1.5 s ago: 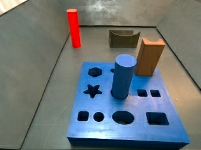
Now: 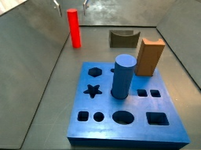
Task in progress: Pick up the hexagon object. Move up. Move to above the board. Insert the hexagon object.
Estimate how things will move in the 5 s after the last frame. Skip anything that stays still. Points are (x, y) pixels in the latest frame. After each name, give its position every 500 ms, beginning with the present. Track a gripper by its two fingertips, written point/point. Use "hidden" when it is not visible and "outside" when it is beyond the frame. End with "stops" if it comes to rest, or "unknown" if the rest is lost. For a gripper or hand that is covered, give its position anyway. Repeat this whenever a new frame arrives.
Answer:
red hexagonal peg: (74, 28) (74, 28) (74, 28) (75, 27) (74, 25) (74, 16) (75, 11) (77, 7) (77, 2) hidden (79, 2)
gripper: (85, 15)/(63, 17) (84, 22)/(64, 23) (79, 22)/(70, 23) (79, 22)/(70, 22) (78, 19)/(69, 19) (78, 8)/(68, 9) outside outside outside outside outside

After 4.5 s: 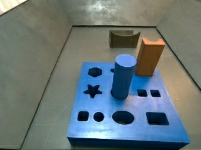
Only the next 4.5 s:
red hexagonal peg: hidden (79, 2) (85, 7) (90, 10) (90, 18) (87, 24) (85, 36) (90, 47) (94, 48) (94, 54)
gripper: outside outside outside outside outside (97, 12)/(80, 11) (95, 31)/(78, 31) (100, 41)/(84, 40) (103, 43)/(88, 42) (102, 50)/(88, 50)

